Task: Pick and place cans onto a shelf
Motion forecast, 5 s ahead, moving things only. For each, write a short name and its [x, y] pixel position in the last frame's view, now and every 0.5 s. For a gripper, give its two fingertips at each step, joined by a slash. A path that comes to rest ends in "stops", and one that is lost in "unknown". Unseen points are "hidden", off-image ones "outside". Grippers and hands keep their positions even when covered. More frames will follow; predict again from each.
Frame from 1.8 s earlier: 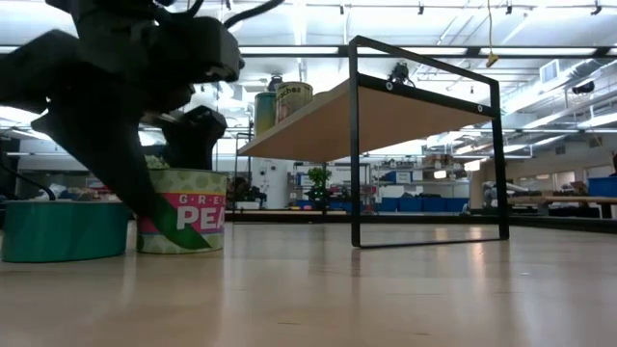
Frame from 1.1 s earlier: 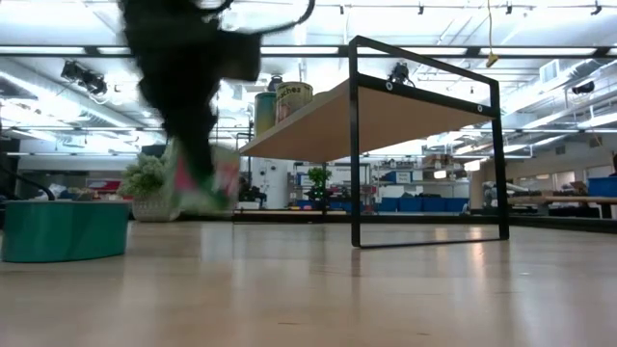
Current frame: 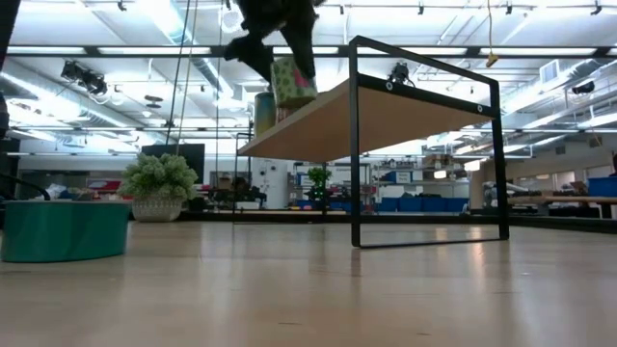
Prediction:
green peas can: [294, 83] [306, 97] [314, 101] [313, 104] [312, 106] [310, 109] stops
robot's left gripper: [284, 91]/[312, 77] [300, 107]/[328, 96] [309, 110]/[338, 99] [313, 93]/[338, 83] [330, 74]/[331, 87] [319, 81]/[323, 100] [300, 83]/[304, 105] [296, 62]/[310, 71] [260, 15]/outside [112, 116]/[67, 77] [5, 211]/outside

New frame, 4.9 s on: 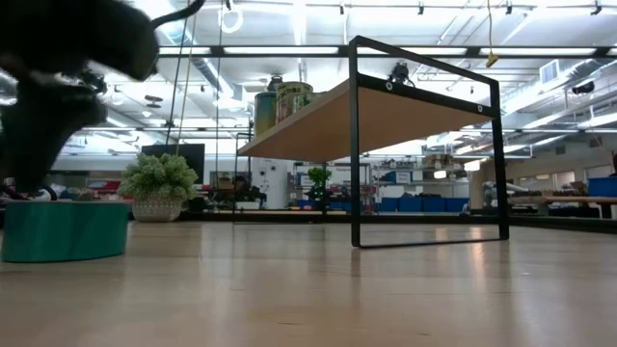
short teal can: [66, 230] [79, 230] [90, 229] [91, 230] [120, 203] [202, 135] [283, 67] [318, 85] [320, 100] stops
robot's left gripper: [22, 195]/outside [55, 232]/outside [133, 215]/[100, 212] [126, 239]/[86, 245] [118, 237]/[88, 238] [225, 130]/[231, 106] [287, 67]/[308, 43] [318, 99]/[344, 86] [319, 109]/[345, 101] [321, 107]/[345, 101] [322, 117]/[344, 104]

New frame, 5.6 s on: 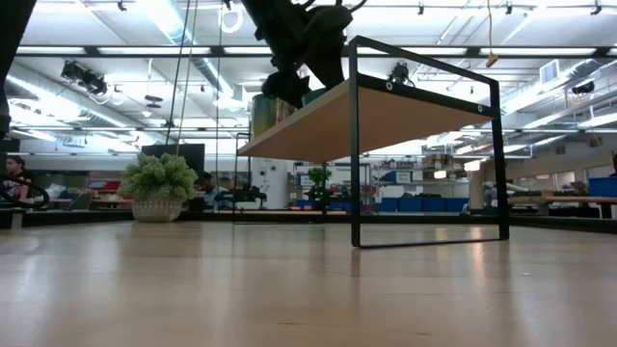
robot's left gripper: [322, 120]/[346, 103] [322, 120]/[347, 102] [316, 129]/[341, 114] [314, 131]/[346, 112] [314, 130]/[343, 111] [304, 123]/[332, 103] [300, 112]/[327, 90] [269, 110]/[291, 91] [281, 90]/[287, 45] [329, 75]/[323, 31] [327, 100]/[334, 75]

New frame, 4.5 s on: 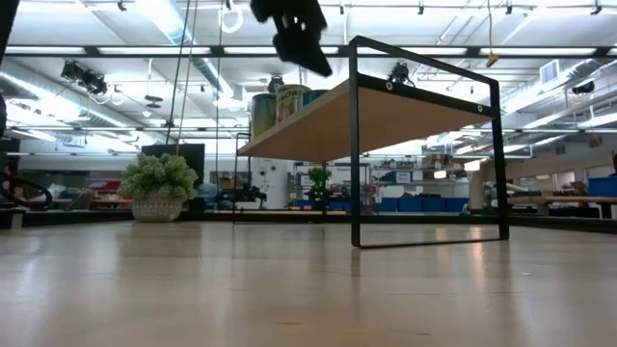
robot's left gripper: [329, 75]/[323, 31] [327, 100]/[334, 75] [321, 90]/[328, 57] [274, 32]/[279, 3] [226, 48]/[238, 18] [237, 100]/[255, 89] [246, 116]/[255, 103] [255, 118]/[263, 107] [256, 113]/[268, 103] [241, 115]/[258, 115] [239, 115]/[257, 115]
robot's right gripper: outside outside outside outside outside outside outside outside outside outside [388, 41]/[413, 61]

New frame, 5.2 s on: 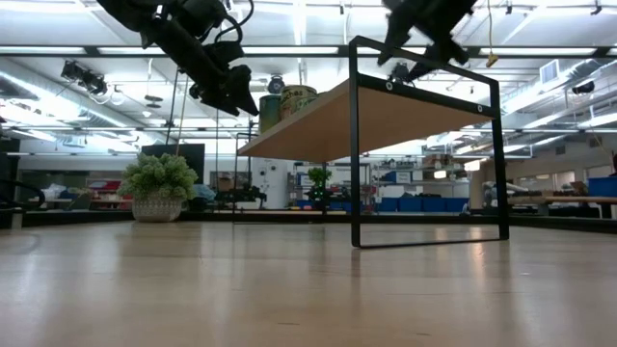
yellow peaches can: [299, 108] [299, 108] [298, 108] [294, 107] [290, 106] [287, 105] stops
robot's left gripper: [239, 115]/[258, 114] [239, 112]/[261, 109] [238, 112]/[259, 111] [238, 112]/[259, 110] [238, 112]/[259, 110] [238, 112]/[259, 110] [238, 112]/[259, 110] [235, 114]/[256, 113] [226, 108]/[246, 108] [215, 105]/[234, 95] [191, 115]/[211, 98]
robot's right gripper: [379, 63]/[406, 80] [362, 104]/[387, 117] [341, 116]/[363, 130] [336, 112]/[358, 127] [336, 111]/[359, 123] [327, 124]/[350, 133] [324, 121]/[345, 132] [317, 114]/[337, 128] [317, 114]/[336, 128] [339, 90]/[356, 105] [377, 70]/[393, 90]

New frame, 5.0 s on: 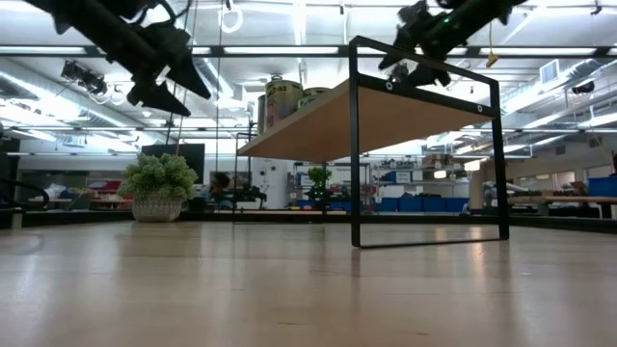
robot's left gripper: [191, 115]/[211, 98] [176, 106]/[194, 77] [156, 97]/[173, 63] [156, 104]/[172, 67] [160, 137]/[176, 98] [156, 155]/[175, 116] [157, 145]/[172, 126] [160, 136]/[171, 131] stops
robot's right gripper: [377, 70]/[393, 90] [406, 52]/[417, 83] [440, 31]/[445, 68] [456, 49]/[459, 88] [465, 58]/[464, 99] [464, 75]/[464, 115] [460, 92]/[468, 120] [458, 109]/[468, 114] stops

